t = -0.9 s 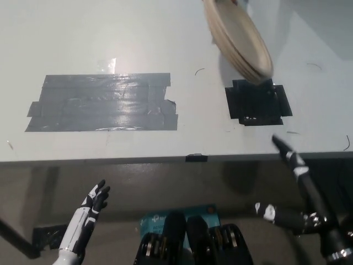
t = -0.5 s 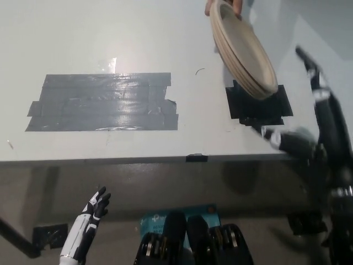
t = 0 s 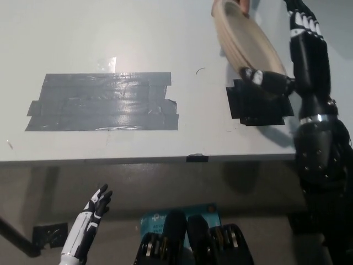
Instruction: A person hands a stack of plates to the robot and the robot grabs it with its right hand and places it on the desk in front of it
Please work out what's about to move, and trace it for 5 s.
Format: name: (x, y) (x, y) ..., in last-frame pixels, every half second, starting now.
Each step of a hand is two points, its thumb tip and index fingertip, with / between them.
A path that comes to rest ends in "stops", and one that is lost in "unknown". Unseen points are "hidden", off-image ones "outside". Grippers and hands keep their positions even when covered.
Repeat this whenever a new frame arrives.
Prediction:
stack of beige paper plates: (249, 43) (243, 30) (252, 21) (253, 24) (247, 25) (251, 21) (277, 4) (287, 12) (245, 63) (242, 84) (241, 82)
left robot hand: (109, 199)/(106, 185) (111, 194)/(109, 180) (112, 192)/(109, 178) (112, 191)/(110, 177) (112, 191)/(110, 176) (113, 190)/(110, 176) (113, 189)/(111, 175) (113, 188)/(111, 173) (114, 188)/(112, 173) (114, 188)/(112, 174) (114, 191)/(112, 177)
right robot hand: (240, 71)/(285, 0) (227, 75)/(261, 0) (223, 65)/(269, 0) (230, 77)/(256, 1) (236, 71)/(250, 22) (244, 49)/(257, 24) (261, 6)/(283, 0) (271, 15)/(287, 12) (254, 81)/(254, 65) (248, 104)/(248, 86) (243, 109)/(240, 59)
human hand: (245, 15)/(213, 14) (242, 3)/(212, 0) (248, 1)/(214, 2) (247, 0)/(215, 2) outside outside outside outside outside outside outside

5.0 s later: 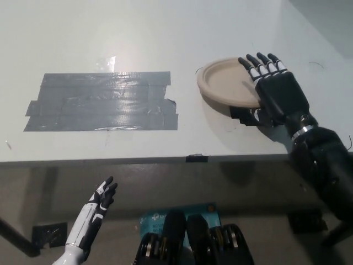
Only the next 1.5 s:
stack of beige paper plates: (241, 82) (244, 86) (246, 92) (247, 92)
right robot hand: (243, 108)/(239, 59) (232, 115)/(248, 58) (251, 144)/(249, 84) (258, 141)/(260, 76)

